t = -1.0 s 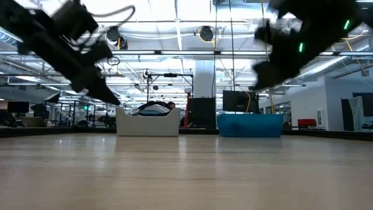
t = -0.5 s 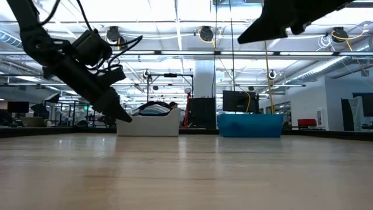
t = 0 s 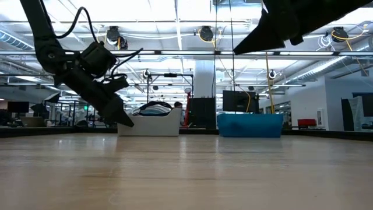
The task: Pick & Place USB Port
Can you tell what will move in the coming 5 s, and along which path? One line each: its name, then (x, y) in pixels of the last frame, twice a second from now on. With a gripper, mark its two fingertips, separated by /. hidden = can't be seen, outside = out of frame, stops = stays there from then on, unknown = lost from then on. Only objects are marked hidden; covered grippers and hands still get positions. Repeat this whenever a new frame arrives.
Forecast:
robot's left gripper: (133, 125)/(133, 125) (139, 120)/(139, 120) (104, 46)/(104, 46) (92, 47)/(92, 47) (99, 75)/(99, 75) (96, 109)/(96, 109) (97, 108)/(97, 108) stops
robot's right gripper: (236, 50)/(236, 50) (235, 50)/(235, 50) (241, 32)/(241, 32) (279, 45)/(279, 45) (289, 88)/(289, 88) (298, 108)/(298, 108) stops

